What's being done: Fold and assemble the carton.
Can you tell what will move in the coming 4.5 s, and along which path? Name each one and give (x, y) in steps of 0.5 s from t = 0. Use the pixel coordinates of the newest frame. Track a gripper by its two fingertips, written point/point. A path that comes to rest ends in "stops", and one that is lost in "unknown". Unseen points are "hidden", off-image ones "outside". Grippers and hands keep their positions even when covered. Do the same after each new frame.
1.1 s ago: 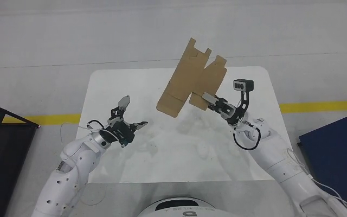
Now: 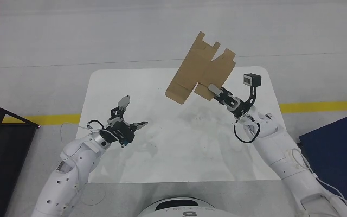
flat brown cardboard carton: (201, 69) (205, 62) (221, 53) (229, 51) (229, 44) (226, 49) (220, 55) (206, 67) (195, 77) (195, 87)
robot's right gripper: (209, 84)/(209, 84) (213, 73)/(213, 73) (238, 67)/(238, 67) (236, 68)/(235, 69) (230, 61)/(230, 62) (232, 55)/(232, 55) (228, 71)/(228, 72) (223, 75)/(223, 75) (200, 94)/(200, 95) (203, 97)/(203, 97)

